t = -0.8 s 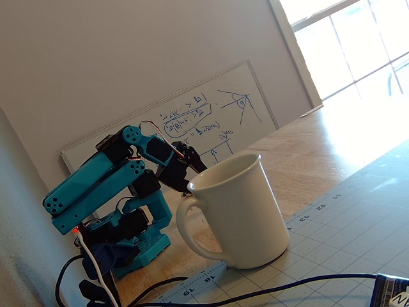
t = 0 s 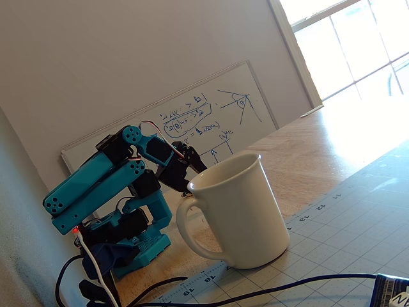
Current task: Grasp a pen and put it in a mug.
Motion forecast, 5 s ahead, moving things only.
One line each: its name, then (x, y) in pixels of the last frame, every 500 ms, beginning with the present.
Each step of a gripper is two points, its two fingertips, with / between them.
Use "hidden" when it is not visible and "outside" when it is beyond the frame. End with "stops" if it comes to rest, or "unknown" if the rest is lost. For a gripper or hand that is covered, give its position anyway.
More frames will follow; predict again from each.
dark blue pen with silver tip: (216, 181) (216, 181) (216, 181) (216, 181) (216, 181) (216, 181) (216, 181) (218, 180) (230, 154) (248, 94) (248, 63)
gripper: (218, 194)/(218, 193) (210, 174)/(210, 174) (213, 148)/(221, 145) (221, 149)/(229, 151) (231, 162)/(238, 165) (228, 172)/(235, 175) (228, 174)/(235, 176) (230, 174)/(232, 175) (243, 148)/(245, 149) (254, 74)/(257, 74) (241, 14)/(240, 12)

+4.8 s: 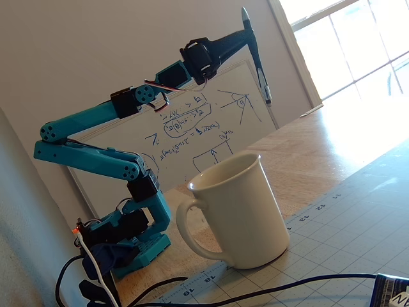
dark blue pen with silver tip: (256, 56) (236, 73) (216, 91) (214, 100) (232, 146) (236, 193) (247, 186) (238, 197) (242, 195) (239, 198) (238, 199)
gripper: (255, 35)/(255, 32) (217, 3)/(212, 2) (209, 50)/(202, 50) (216, 68)/(210, 68) (216, 68)/(206, 68) (241, 54)/(238, 52) (256, 68)/(256, 66) (233, 132)/(233, 130) (207, 163)/(208, 161) (213, 193)/(214, 191) (214, 193)/(214, 192)

